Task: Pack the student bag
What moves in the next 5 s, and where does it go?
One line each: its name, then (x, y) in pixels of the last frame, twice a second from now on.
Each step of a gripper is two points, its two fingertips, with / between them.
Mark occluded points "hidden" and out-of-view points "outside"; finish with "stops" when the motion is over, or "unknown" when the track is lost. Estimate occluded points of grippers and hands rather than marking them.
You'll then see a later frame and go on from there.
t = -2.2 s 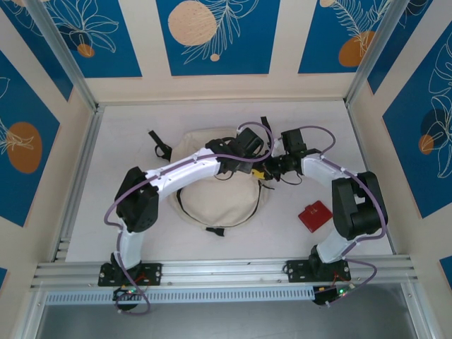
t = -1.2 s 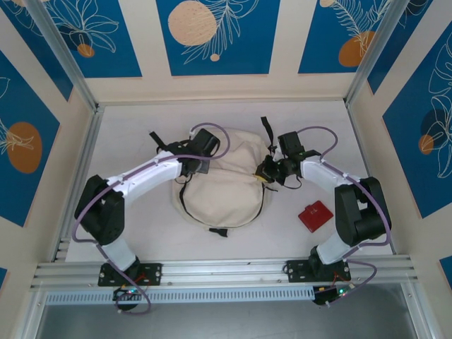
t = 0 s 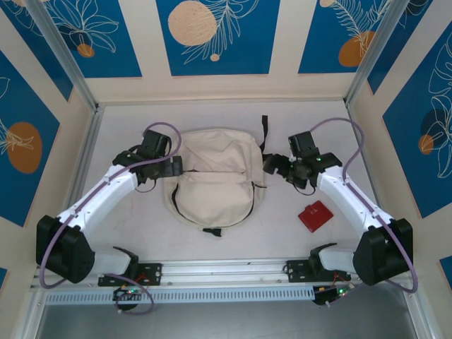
red wallet: (315, 216) (315, 216) (311, 215) (297, 206) (292, 201) (292, 201) (288, 199) (276, 190) (251, 172) (236, 172) (235, 167)
robot's left gripper: (149, 168)/(175, 166) (145, 168)/(172, 167) (145, 168)/(172, 167) (146, 169)/(173, 168) (146, 169)/(173, 168) (146, 169)/(173, 168) (146, 169)/(173, 168) (156, 169)/(181, 168) (202, 173)/(220, 169) (225, 171)/(234, 168) (232, 164)/(233, 163)
robot's right gripper: (269, 168)/(290, 178) (301, 199)/(320, 214) (303, 201)/(318, 219) (285, 191)/(301, 206) (298, 189)/(311, 202) (298, 197)/(306, 205) (298, 199)/(301, 202) (294, 187)/(295, 188) (264, 169)/(264, 170) (246, 168)/(246, 169) (240, 162)/(245, 170)

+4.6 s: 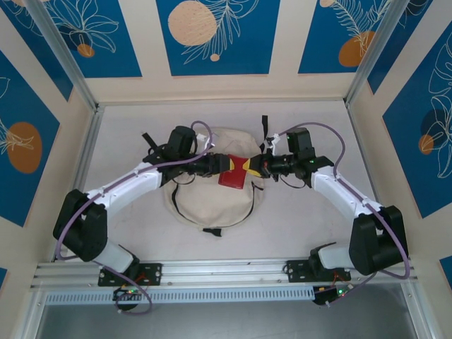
red wallet: (234, 172) (236, 166) (243, 162) (252, 166) (256, 170) (255, 173) (247, 178) (229, 188) (222, 179) (214, 170) (212, 171)
robot's left gripper: (228, 169)/(233, 167) (232, 162)/(233, 161) (221, 160)/(230, 155) (199, 164)/(214, 161) (210, 165)/(225, 160) (211, 169)/(221, 165) (215, 162)/(215, 162) (213, 156)/(213, 156) stops
robot's right gripper: (245, 167)/(245, 168) (239, 162)/(244, 170) (243, 163)/(244, 164) (257, 168)/(258, 169) (260, 174)/(261, 175) (260, 173)/(261, 174) (254, 178)/(255, 179) (233, 189)/(234, 190) (226, 180)/(226, 180) (219, 169)/(219, 169) (215, 166)/(219, 172)

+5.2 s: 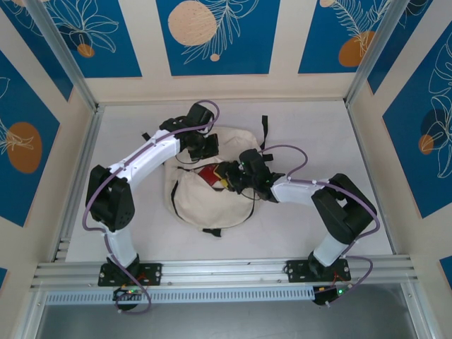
robot's left gripper: (215, 154)/(215, 154) (215, 154)/(215, 154) (214, 153)/(214, 153) (204, 154)/(216, 150) (166, 161)/(182, 152) (154, 184)/(173, 174) (140, 193)/(156, 179) (135, 192)/(153, 175) (134, 192)/(153, 175) (136, 192)/(154, 175) (148, 188)/(162, 173)
robot's right gripper: (215, 172)/(220, 179) (216, 178)/(217, 179) (208, 166)/(210, 168) (211, 173)/(216, 179) (222, 177)/(231, 182) (237, 177)/(247, 182) (195, 161)/(208, 159) (174, 172)/(186, 164) (179, 177)/(188, 169) (186, 167)/(187, 167) (188, 163)/(188, 163)

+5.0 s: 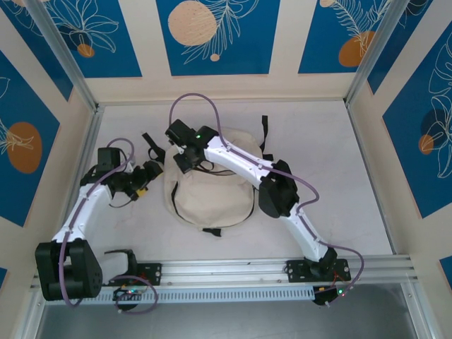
robot's left gripper: (148, 188)/(162, 173) (173, 182)/(179, 174) (183, 177)/(187, 172) (185, 175)/(185, 175) (180, 177)/(180, 177) (181, 176)/(181, 176) (184, 185)/(184, 185) (175, 189)/(183, 182) (180, 185)/(187, 177) (185, 182)/(185, 182) (184, 182)/(184, 182)
robot's right gripper: (188, 163)/(188, 163) (189, 163)/(189, 163) (187, 162)/(188, 162) (191, 161)/(191, 161) (209, 160)/(209, 160) (193, 162)/(204, 161) (194, 171)/(203, 171) (191, 176)/(191, 176) (190, 173)/(190, 173) (193, 175)/(197, 176) (195, 176)/(197, 176)

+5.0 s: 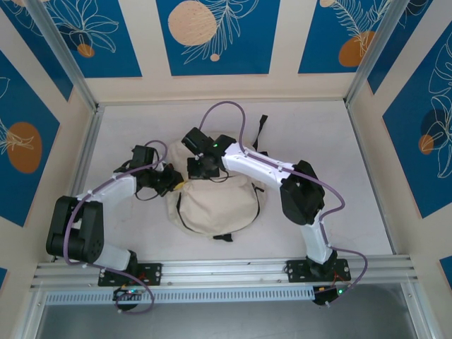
beige backpack: (217, 184) (216, 185) (214, 185) (213, 186) (216, 182) (221, 174) (221, 170) stops
robot's left gripper: (184, 182)/(184, 182) (183, 182)/(183, 182) (179, 184)/(179, 184) (178, 184)/(178, 184) (179, 184)/(179, 184) (193, 168)/(196, 165) (158, 148)/(179, 138) (111, 174)/(137, 164) (118, 170)/(143, 166) (128, 163)/(153, 162) (129, 163)/(154, 162)
robot's right gripper: (196, 176)/(197, 176) (192, 175)/(192, 175) (218, 177)/(219, 177) (240, 172)/(240, 172) (247, 173)/(247, 173) (256, 152)/(257, 153) (269, 125)/(293, 133) (321, 158)/(346, 171) (310, 165)/(335, 173) (294, 160)/(319, 161) (287, 159)/(311, 158)

